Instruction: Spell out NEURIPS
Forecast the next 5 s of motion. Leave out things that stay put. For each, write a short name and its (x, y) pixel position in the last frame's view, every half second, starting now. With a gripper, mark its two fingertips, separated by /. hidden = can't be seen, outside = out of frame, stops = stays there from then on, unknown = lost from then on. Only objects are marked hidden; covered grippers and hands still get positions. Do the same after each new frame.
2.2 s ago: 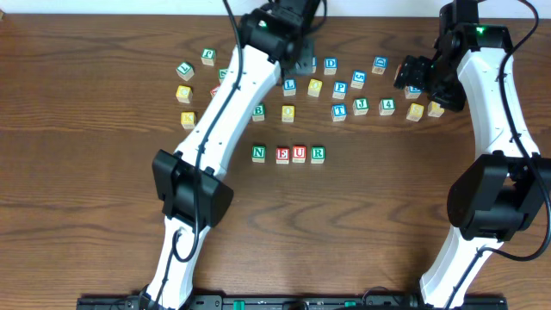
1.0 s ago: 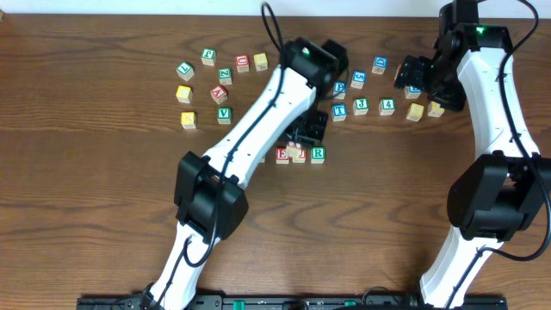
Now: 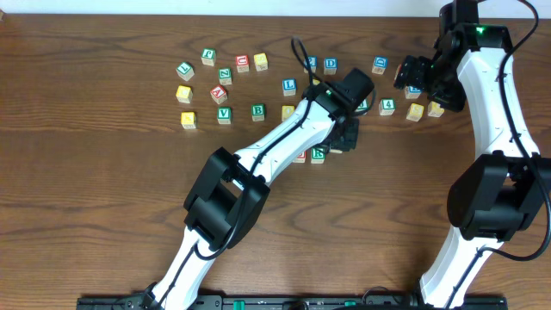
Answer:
robot's left gripper: (332, 142)/(343, 143) (329, 146)/(340, 147) (328, 151)/(343, 151) (327, 152)/(342, 153) (326, 130)/(346, 133) (253, 94)/(277, 95) (177, 100)/(208, 94) (150, 103)/(184, 93) stops
robot's right gripper: (400, 87)/(439, 103) (400, 87)/(439, 103) (400, 87)/(439, 103) (400, 87)/(439, 103) (400, 87)/(439, 103) (400, 87)/(439, 104) (398, 82)/(436, 100) (360, 74)/(393, 85) (336, 70)/(367, 78) (334, 81)/(358, 88) (333, 79)/(354, 84)

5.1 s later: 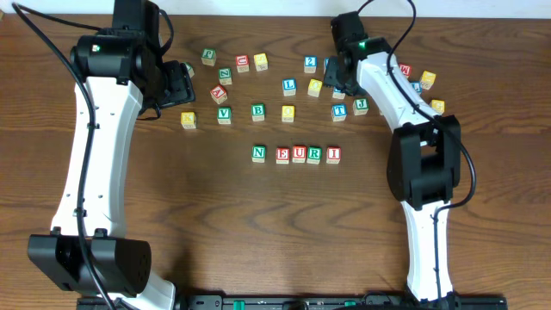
blue P block: (339, 90) (339, 90) (343, 87) (346, 84) (352, 91) (364, 131) (357, 150) (353, 152) (348, 153) stops
robot's right gripper: (333, 80)/(353, 85) (334, 85)/(349, 89) (336, 87)/(346, 89) (337, 87)/(344, 88) (353, 83)/(361, 83) (361, 130)/(369, 130) (354, 147)/(362, 147) (343, 150)/(351, 150) (338, 150)/(352, 150) (345, 103)/(363, 105) (369, 84)/(387, 88)

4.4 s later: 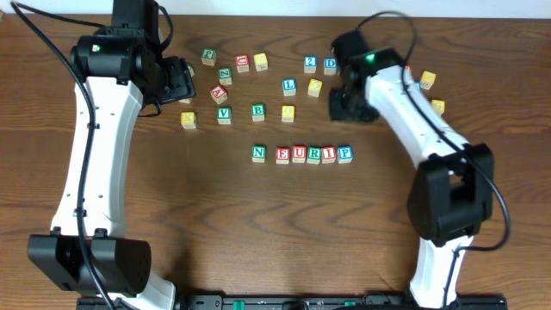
robot's left gripper: (150, 97)/(184, 87) (151, 96)/(184, 86) (151, 89)/(185, 79) (153, 90)/(186, 80) (157, 93)/(189, 84) (157, 89)/(189, 79) (157, 88)/(189, 78) (155, 88)/(191, 78) stops
robot's right gripper: (338, 116)/(355, 117) (370, 86)/(388, 90) (349, 80)/(368, 82) (340, 80)/(360, 82) (340, 81)/(360, 83) (350, 85)/(370, 88) (375, 94)/(396, 99) (408, 95)/(429, 102) (409, 89)/(432, 96) (405, 105)/(426, 110) (408, 107)/(423, 111)

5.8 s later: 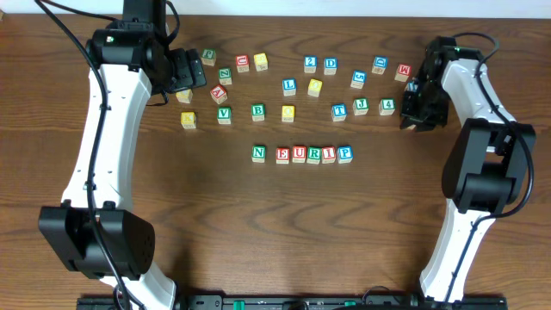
red E block: (282, 155) (282, 155) (282, 155) (282, 155) (282, 155) (282, 155) (282, 155) (282, 155) (276, 156) (269, 157) (265, 157)
red U block: (299, 154) (299, 154) (299, 154) (299, 154) (299, 154) (299, 154) (299, 154) (298, 154) (290, 155) (282, 156) (278, 156)
green R block: (313, 155) (313, 155) (313, 155) (313, 155) (313, 155) (313, 155) (313, 155) (312, 155) (303, 155) (295, 155) (291, 156)
red I block: (328, 155) (328, 155) (328, 155) (328, 155) (328, 155) (328, 155) (328, 155) (325, 155) (316, 155) (307, 155) (304, 157)
blue P block: (344, 154) (344, 154) (344, 154) (344, 154) (344, 154) (344, 154) (344, 154) (338, 155) (328, 155) (320, 156) (317, 158)
yellow S block: (411, 121) (407, 121) (404, 121) (403, 123) (391, 133) (376, 142) (362, 150) (353, 154) (344, 153) (337, 152) (337, 152)
robot's right gripper: (404, 128)/(411, 130) (396, 122)/(414, 126) (399, 114)/(413, 117) (399, 118)/(409, 120) (387, 130)/(397, 132) (362, 140)/(372, 140) (354, 149)/(364, 149) (347, 153)/(357, 153) (334, 153)/(343, 152) (328, 154)/(342, 153) (326, 155)/(346, 154)

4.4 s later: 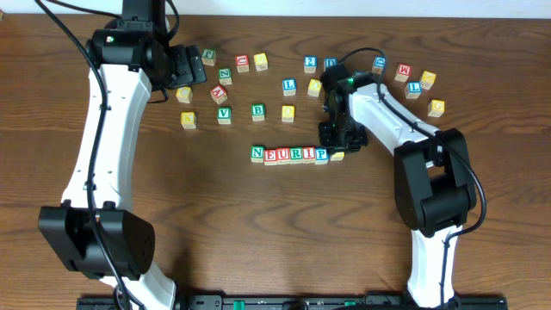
robot's right gripper: (330, 154)/(341, 153) (326, 157)/(346, 156) (338, 133)/(349, 133) (344, 141)/(350, 141) (343, 140)/(348, 140) (340, 144)/(345, 144) (333, 145)/(337, 145) (344, 148)/(352, 148) (346, 151)/(353, 152) (339, 150)/(345, 151) (342, 165)/(348, 165)

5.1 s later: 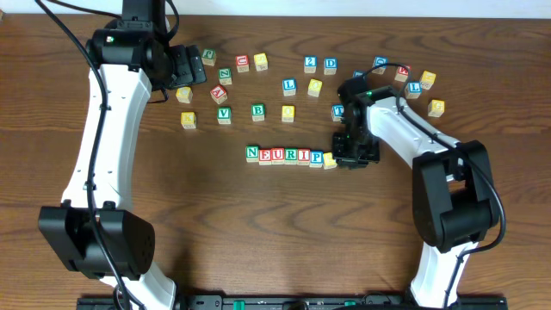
green N block: (252, 154) (247, 153) (242, 152) (236, 151) stops
red E block: (264, 157) (260, 156) (255, 155) (249, 154) stops
red U block: (277, 156) (272, 155) (268, 154) (262, 153) stops
green R block: (290, 156) (285, 155) (281, 154) (275, 153) stops
red I block: (303, 157) (298, 155) (294, 154) (287, 153) stops
blue P block: (316, 158) (311, 159) (307, 159) (300, 155) stops
yellow S block: (330, 160) (324, 163) (318, 166) (312, 158) (310, 155) hidden hidden hidden hidden (311, 153) (311, 153)
robot's left gripper: (151, 84)/(195, 72) (151, 84)/(195, 72) (151, 84)/(195, 72) (151, 84)/(195, 72) (151, 84)/(195, 73) (172, 101)/(175, 100) (186, 126)/(187, 126) (197, 140)/(198, 140) (199, 138)/(200, 138) (203, 130)/(204, 129) (226, 129)/(227, 129)
robot's right gripper: (341, 166)/(347, 167) (335, 167)/(340, 167) (327, 177)/(332, 177) (320, 164)/(326, 163) (323, 165)/(331, 165) (316, 175)/(321, 174) (309, 169)/(313, 169) (310, 167)/(314, 167) (310, 164)/(313, 164) (311, 154)/(316, 154) (327, 141)/(333, 141)

